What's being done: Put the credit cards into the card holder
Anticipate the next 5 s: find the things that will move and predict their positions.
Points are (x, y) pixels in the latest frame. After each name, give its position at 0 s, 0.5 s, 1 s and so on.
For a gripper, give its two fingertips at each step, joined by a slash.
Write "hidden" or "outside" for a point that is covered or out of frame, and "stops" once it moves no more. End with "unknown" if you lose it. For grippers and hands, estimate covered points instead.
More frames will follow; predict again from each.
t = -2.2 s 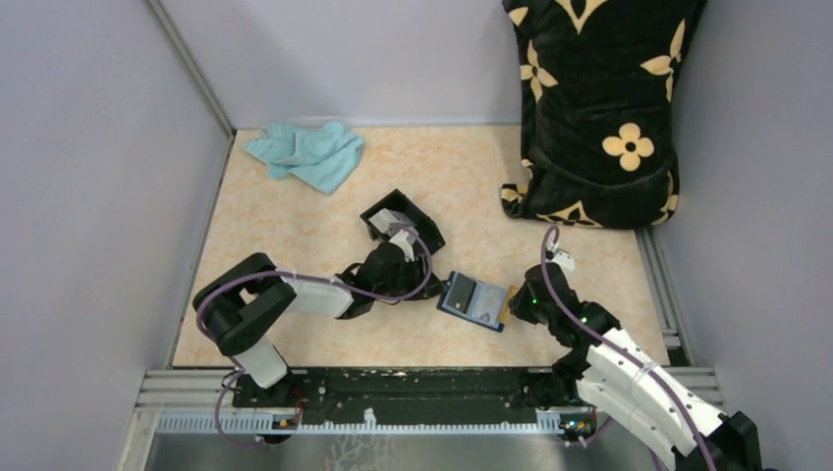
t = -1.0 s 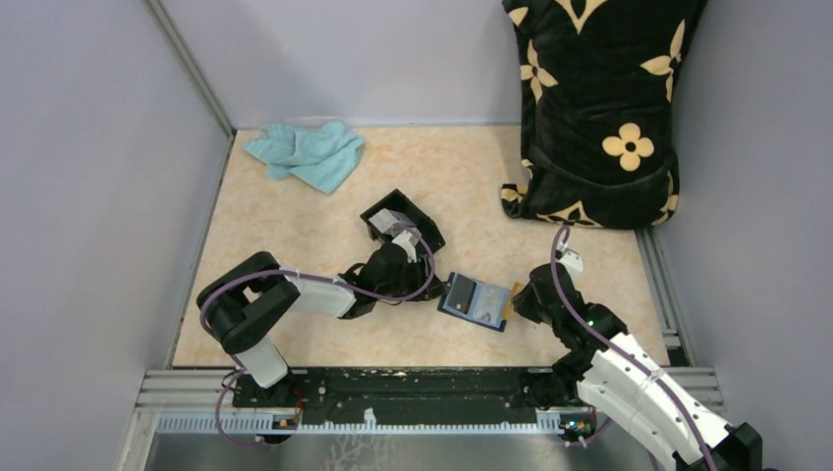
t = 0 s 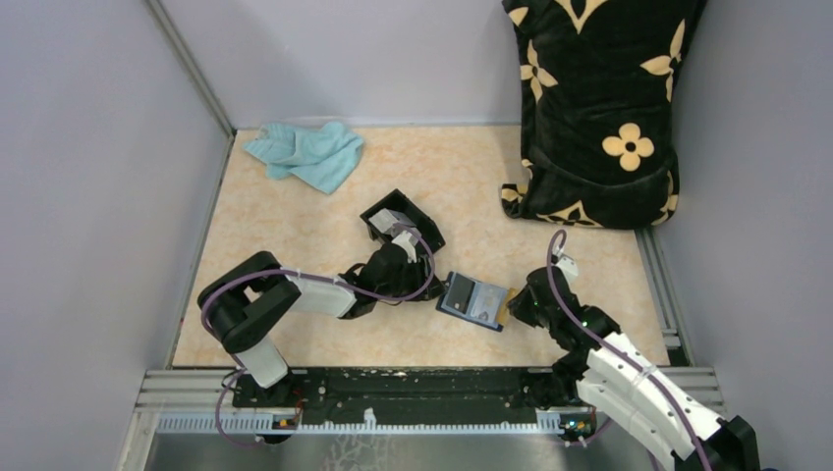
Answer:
gold credit card: (508, 304) (501, 298) (486, 291) (479, 288) (480, 292) (482, 298) (480, 301) stops
robot's right gripper: (509, 303)/(510, 303) (502, 294)/(502, 294) (488, 287)/(489, 287) (480, 283)/(480, 283) (481, 284)/(481, 284) (484, 294)/(484, 294) (481, 296)/(481, 297) stops

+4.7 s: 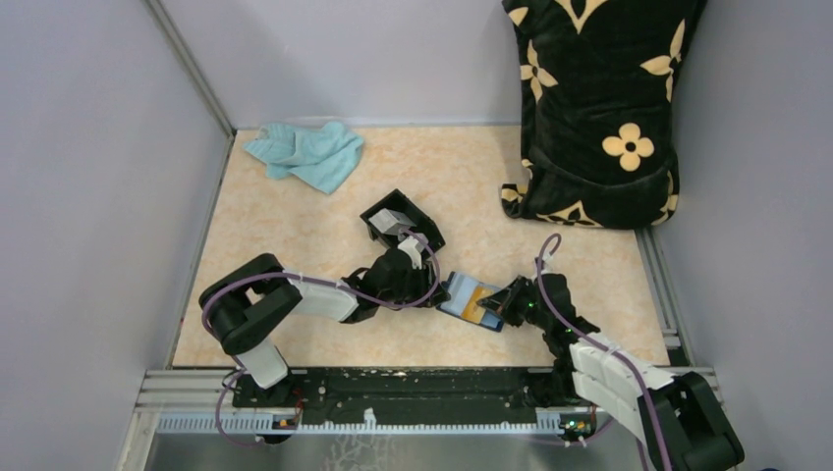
robot's right gripper: (479, 301)/(480, 301) (479, 300)/(479, 300) (479, 299)/(479, 299) (482, 297)/(483, 297) (483, 295)/(483, 295) (478, 295)/(478, 296) (474, 294)/(474, 294) (479, 302)/(479, 302) (473, 299)/(474, 299) (465, 292)/(471, 296) (472, 294)/(482, 301)

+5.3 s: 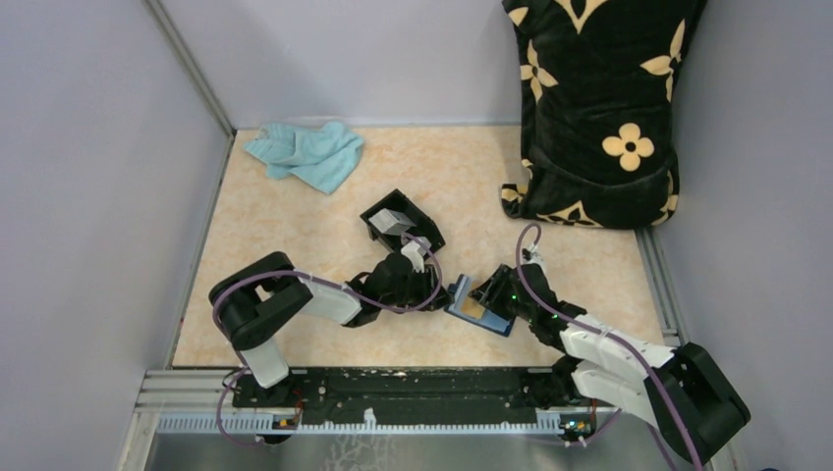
gold credit card: (475, 303) (478, 299) (481, 295) (484, 295) (491, 301) (494, 303) (500, 307) (504, 310) (504, 310) hidden hidden
blue card holder: (482, 306) (485, 301) (488, 295) (493, 294) (501, 301) (505, 304) (511, 308) (515, 310) (514, 310) (513, 310) (491, 305)
robot's left gripper: (446, 299)/(453, 300) (451, 299)/(455, 300) (457, 299)/(458, 299) (463, 303)/(463, 303) (461, 300)/(461, 300) (458, 296)/(466, 296) (455, 296)/(464, 297) (466, 321)/(474, 323) (489, 329)/(499, 333) (486, 325)/(503, 327) (458, 322)/(475, 319)
robot's right gripper: (472, 294)/(482, 301) (472, 291)/(483, 298) (474, 286)/(485, 291) (475, 283)/(491, 289) (478, 288)/(499, 297) (480, 291)/(503, 300) (482, 296)/(512, 305) (482, 300)/(513, 307) (480, 300)/(511, 307) (477, 300)/(508, 307) (454, 297)/(483, 302)

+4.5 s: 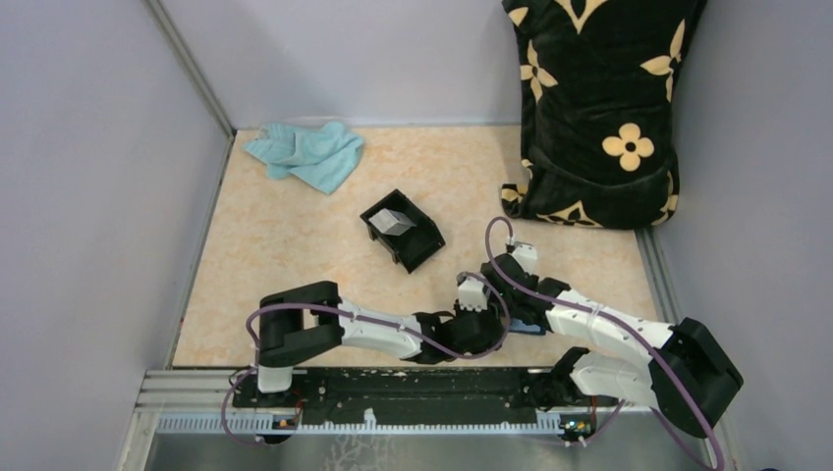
gold credit card: hidden hidden (475, 306) (474, 305) (471, 303) (467, 300) (457, 296) (461, 299) stops
blue card holder: (513, 310) (490, 304) (488, 306) (487, 306) (485, 305) (483, 304) stops
robot's left gripper: (486, 325)/(502, 327) (456, 322)/(474, 319) (445, 319)/(462, 312) (438, 317)/(455, 309) (433, 313)/(450, 305) (433, 313)/(450, 305) (433, 312)/(450, 304) (423, 312)/(439, 303) (410, 305)/(426, 299) (420, 303)/(435, 299) (427, 300)/(443, 297)
robot's right gripper: (476, 300)/(507, 307) (453, 297)/(482, 302) (457, 293)/(487, 298) (459, 295)/(489, 300) (458, 301)/(485, 304) (460, 301)/(480, 302) (461, 301)/(472, 302) (456, 296)/(477, 298) (473, 281)/(476, 281) (481, 287)/(481, 287) (480, 290)/(481, 290)

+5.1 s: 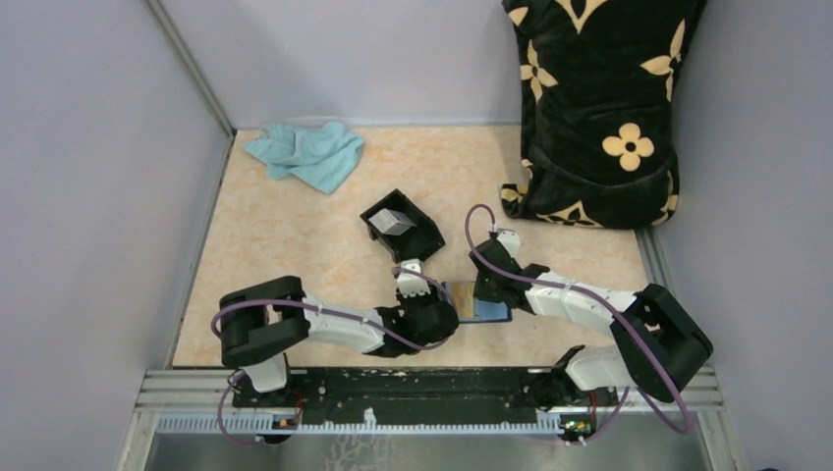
robot's left gripper: (429, 299)/(444, 297) (428, 296)/(443, 293) (424, 290)/(434, 287) (435, 290)/(442, 288) (439, 291)/(446, 289) (441, 292)/(446, 291) (441, 292)/(446, 291) (441, 293)/(447, 291) (425, 295)/(437, 291) (409, 304)/(423, 301) (377, 293)/(392, 285)
robot's right gripper: (479, 289)/(479, 289) (474, 288)/(474, 288) (471, 288)/(472, 288) (470, 288)/(470, 288) (469, 290)/(469, 290) (467, 279)/(467, 279) (466, 293)/(466, 293) (465, 296)/(465, 296) (469, 296)/(469, 297) (469, 287)/(470, 287) (412, 233)/(427, 228)

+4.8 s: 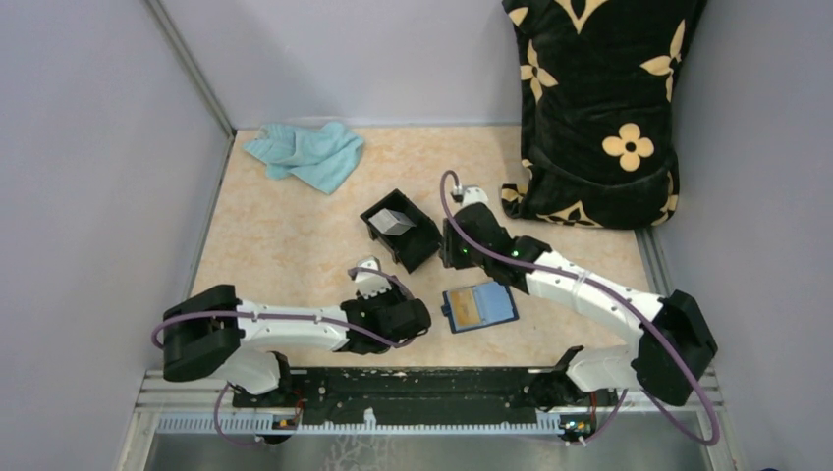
grey credit card with black stripe: (393, 223) (393, 223) (393, 222) (394, 222) (395, 221) (400, 219) (407, 216) (418, 209) (438, 236) (448, 290) (444, 307)
robot's left gripper: (391, 300)/(407, 294) (360, 280)/(374, 271) (369, 266)/(383, 259) (370, 260)/(383, 253) (375, 253)/(387, 246) (374, 252)/(387, 245) (375, 251)/(387, 245) (372, 243)/(385, 236) (397, 238)/(411, 237) (430, 267)/(437, 275) (434, 289)/(438, 298)
robot's right gripper: (440, 252)/(450, 251) (387, 223)/(402, 217) (388, 220)/(402, 215) (385, 220)/(396, 217) (387, 216)/(392, 215) (385, 215)/(390, 214) (391, 213)/(394, 212) (420, 200)/(421, 200) (444, 222)/(445, 222) (456, 285)/(456, 285) (450, 291)/(450, 291)

